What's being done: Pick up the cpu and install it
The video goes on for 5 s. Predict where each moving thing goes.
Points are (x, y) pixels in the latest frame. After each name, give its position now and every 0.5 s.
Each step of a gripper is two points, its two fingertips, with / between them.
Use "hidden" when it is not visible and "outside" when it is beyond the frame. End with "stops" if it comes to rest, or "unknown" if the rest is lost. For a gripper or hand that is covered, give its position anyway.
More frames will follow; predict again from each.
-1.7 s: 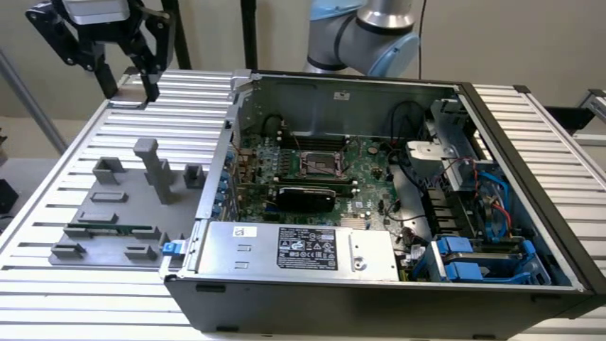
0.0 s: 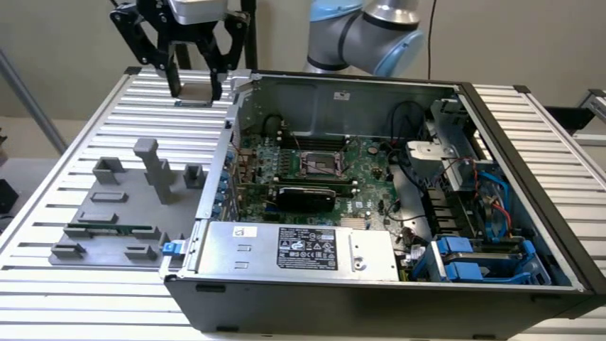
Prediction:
square silver CPU chip: (194, 95) (213, 93) (233, 92) (251, 91) (269, 91) (286, 92) (302, 93) (317, 94) (329, 96) (336, 98) (336, 100)
gripper: (219, 99)/(184, 97) (237, 98)/(202, 95) (255, 96)/(221, 94) (273, 95)/(239, 93) (289, 96)/(257, 94) (305, 97)/(274, 95) (320, 98)/(290, 96) (333, 99)/(304, 97) (345, 101)/(317, 99) (350, 103)/(323, 101) (349, 106)/(322, 104)

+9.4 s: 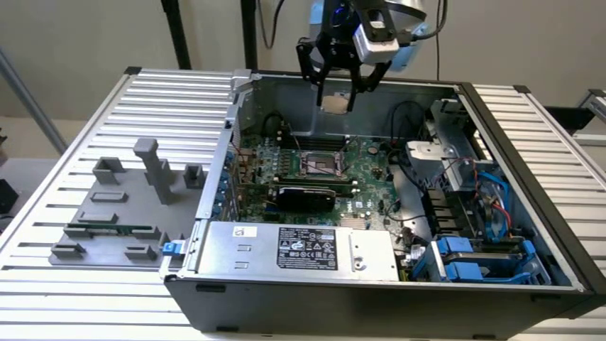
gripper: (347, 112)/(321, 107) (347, 113)/(321, 107) (346, 114)/(321, 106) (346, 115)/(322, 106) (345, 116)/(322, 106) (344, 117)/(322, 106) (343, 118)/(323, 106) (342, 119)/(324, 107) (341, 121)/(324, 107) stops

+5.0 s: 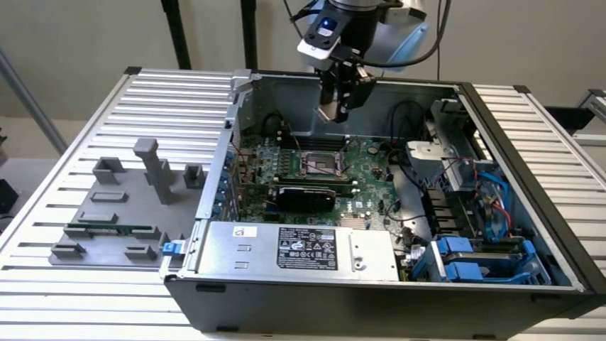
square silver CPU chip: (330, 112) (330, 113) (330, 114) (330, 116) (330, 117) (330, 119) (328, 121) (327, 125) (326, 130) (326, 134) (326, 137)
gripper: (339, 123)/(326, 109) (338, 125)/(327, 110) (336, 126)/(328, 111) (335, 128)/(329, 112) (334, 130)/(329, 114) (332, 131)/(330, 115) (329, 134)/(328, 119) (326, 138)/(326, 122) (326, 142)/(325, 126) (325, 146)/(324, 130) (325, 150)/(324, 134)

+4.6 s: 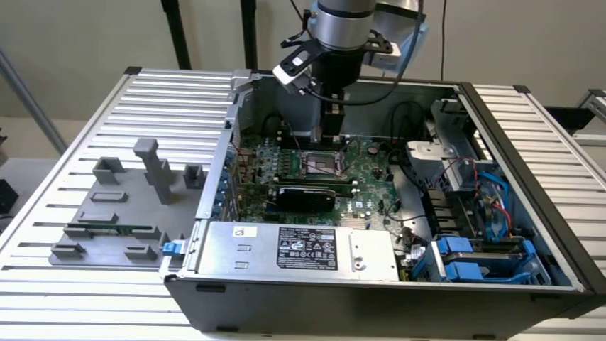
square silver CPU chip: (326, 134) (326, 138) (326, 142) (326, 146) (326, 149) (326, 152) (326, 154) (326, 156) stops
gripper: (325, 147)/(324, 131) (325, 150)/(324, 135) (326, 154)/(324, 138) (326, 158)/(324, 142) (325, 161)/(324, 145) (325, 164)/(324, 149) (325, 166)/(324, 151) (325, 167)/(324, 151) (325, 169)/(324, 154) stops

